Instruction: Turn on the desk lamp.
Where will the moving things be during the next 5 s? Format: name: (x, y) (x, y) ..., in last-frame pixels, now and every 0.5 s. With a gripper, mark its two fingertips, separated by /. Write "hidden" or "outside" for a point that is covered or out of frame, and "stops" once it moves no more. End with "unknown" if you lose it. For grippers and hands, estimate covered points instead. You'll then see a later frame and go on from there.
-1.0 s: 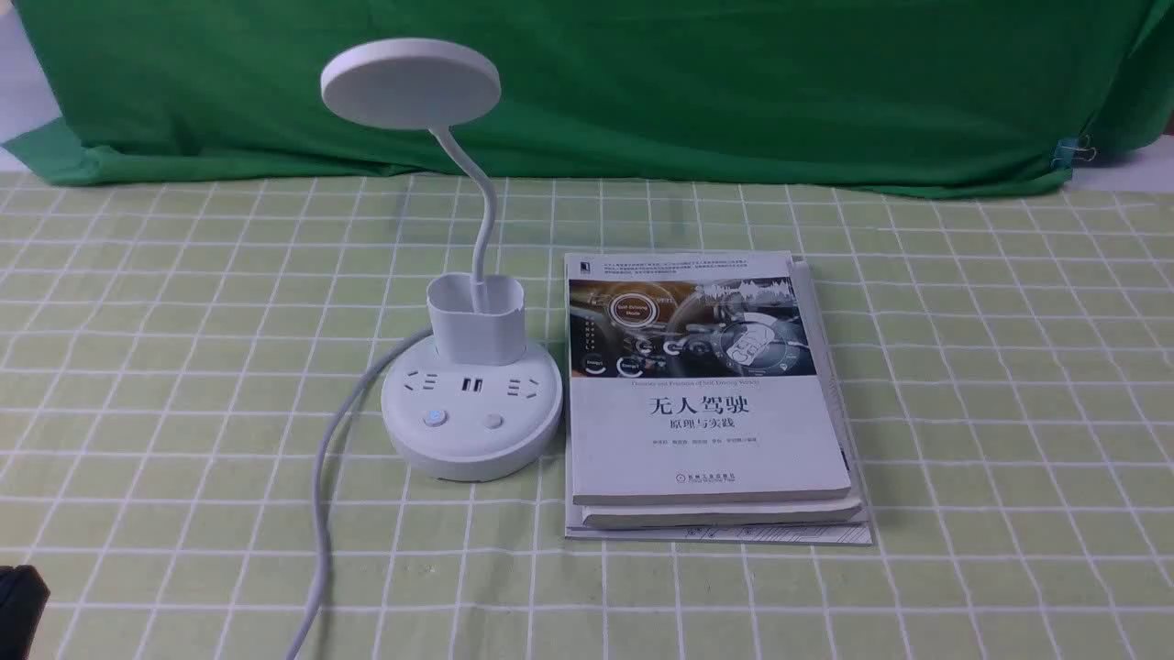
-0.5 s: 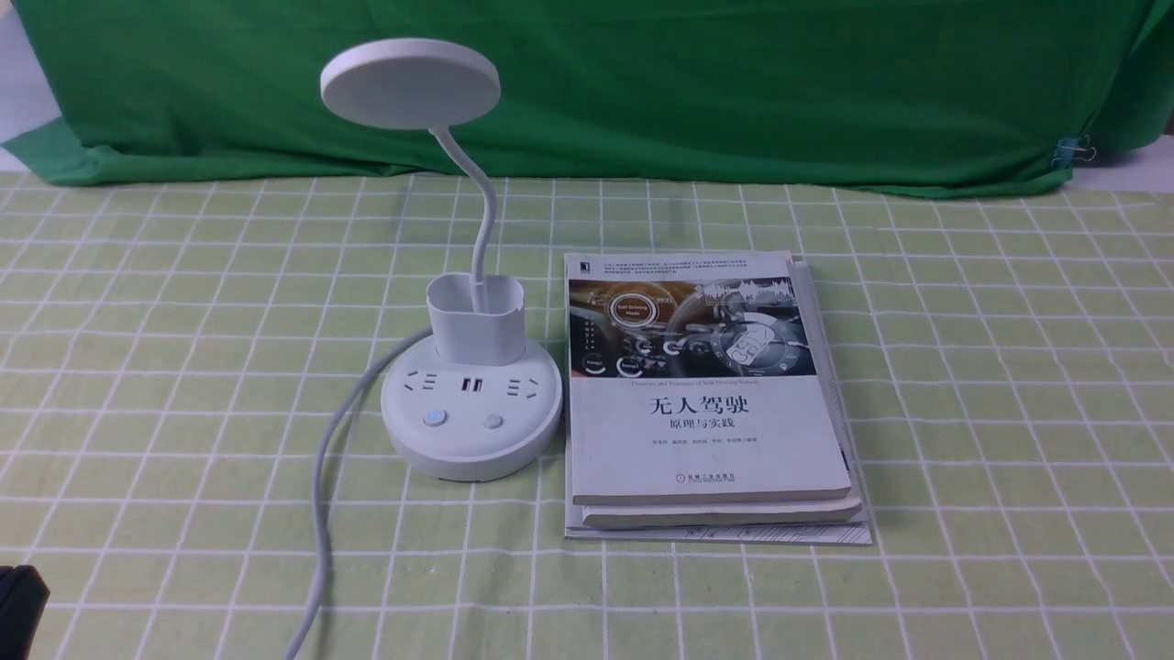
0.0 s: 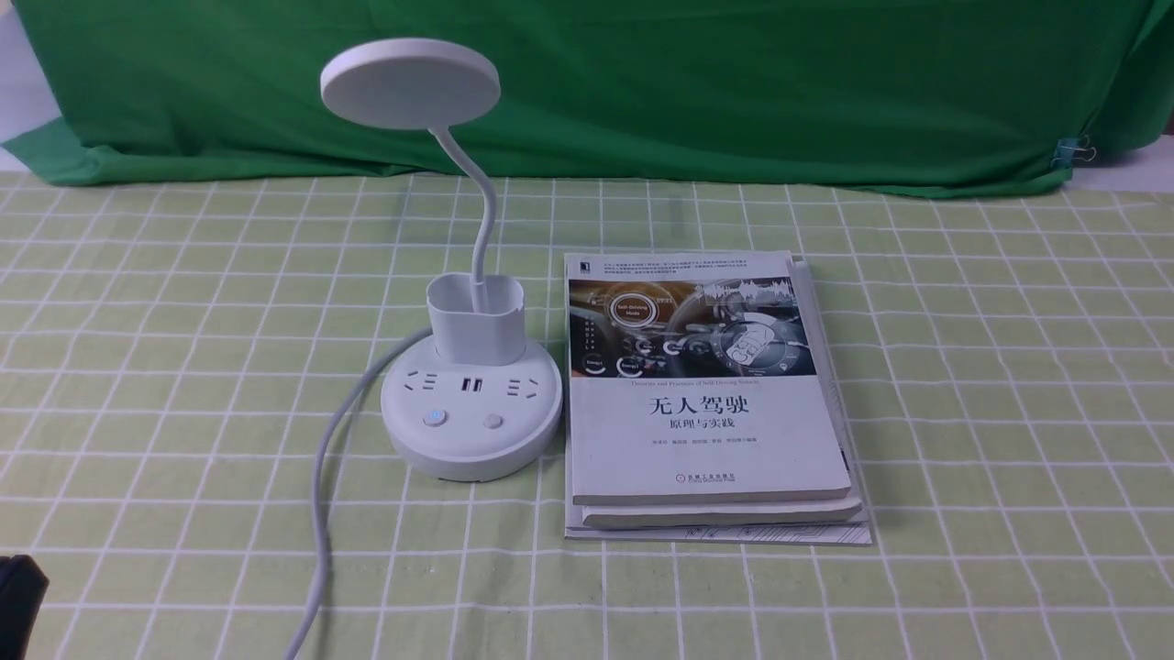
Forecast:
robot's left gripper: (9, 584)/(13, 584) outside outside (150, 447)/(153, 446) (334, 468)/(336, 468) (486, 393)/(488, 393) (501, 397)/(503, 397) (504, 407)/(506, 408) (504, 412)/(507, 413) (506, 384)/(509, 385) (433, 445)/(436, 446)

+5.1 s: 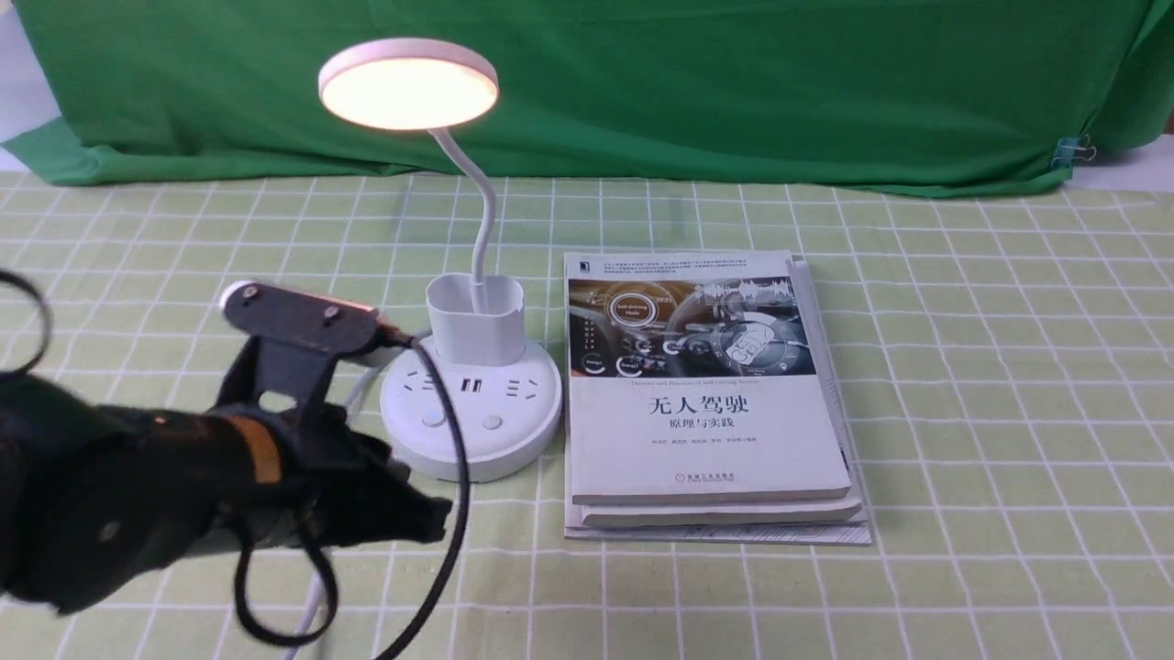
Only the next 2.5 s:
robot's left gripper: (403, 471)/(406, 472) (217, 504)/(220, 505) (191, 517)/(194, 518) (172, 516)/(176, 517) outside outside

